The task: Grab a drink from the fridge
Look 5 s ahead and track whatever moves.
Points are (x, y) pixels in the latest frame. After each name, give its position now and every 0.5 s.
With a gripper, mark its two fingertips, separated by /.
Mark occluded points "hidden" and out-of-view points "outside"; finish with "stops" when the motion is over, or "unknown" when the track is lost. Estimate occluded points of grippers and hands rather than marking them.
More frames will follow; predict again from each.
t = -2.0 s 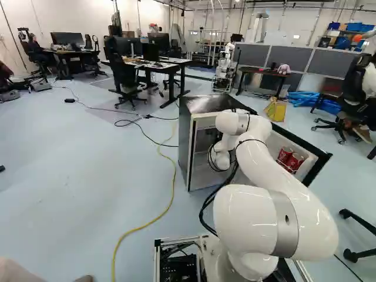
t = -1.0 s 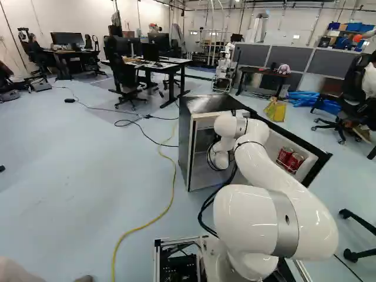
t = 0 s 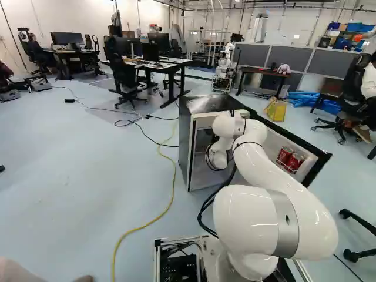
robot's right gripper: (216, 135)/(227, 137) (215, 135)/(226, 137) (217, 135)/(223, 136) (217, 135)/(223, 136) (217, 137)/(223, 138) (217, 138)/(223, 139) (217, 139)/(223, 140) (216, 141)/(222, 142) (214, 141)/(221, 142) stops

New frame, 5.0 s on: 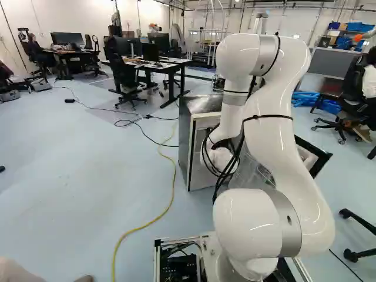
robot's right gripper: (211, 142)/(219, 143) (211, 142)/(218, 143) (211, 138)/(219, 139) (212, 133)/(220, 134) (212, 129)/(221, 130) (212, 126)/(221, 126) (212, 123)/(220, 123) (212, 119)/(220, 120) (211, 115)/(219, 116) (210, 111)/(218, 112) (209, 107)/(217, 108)

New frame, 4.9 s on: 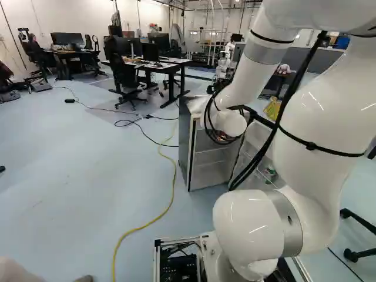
robot's right gripper: (209, 108)/(218, 108) (209, 106)/(217, 107) (208, 104)/(216, 105) (207, 103)/(215, 103) (207, 101)/(214, 102) (206, 99)/(214, 100) (206, 99)/(214, 100) (206, 99)/(214, 100) (206, 100)/(213, 101) (204, 100)/(216, 101) (201, 101)/(220, 103)

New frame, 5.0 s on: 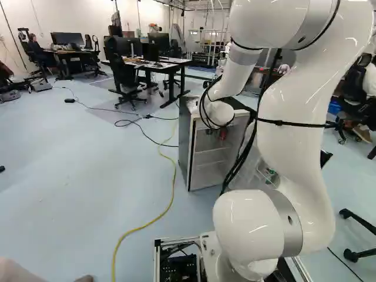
robot's right gripper: (201, 101)/(220, 103) (200, 104)/(221, 106) (200, 108)/(222, 110) (208, 110)/(231, 112) (217, 106)/(241, 109) (225, 109)/(249, 113) (231, 116)/(256, 122) (238, 121)/(264, 128) (247, 119)/(274, 127) (257, 112)/(285, 121) (267, 109)/(295, 118)

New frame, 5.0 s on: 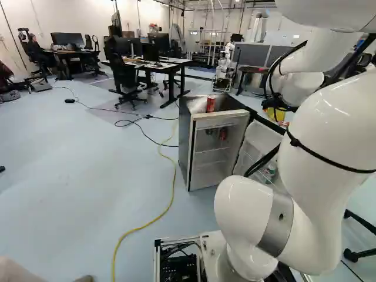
robot's right gripper: (267, 109)/(295, 118) (275, 109)/(303, 119) (282, 112)/(310, 123) (288, 117)/(317, 128) (294, 121)/(322, 133) (293, 125)/(321, 138) (290, 131)/(317, 143) (290, 132)/(317, 145) (289, 133)/(316, 145) (288, 133)/(315, 146) (286, 134)/(314, 147)

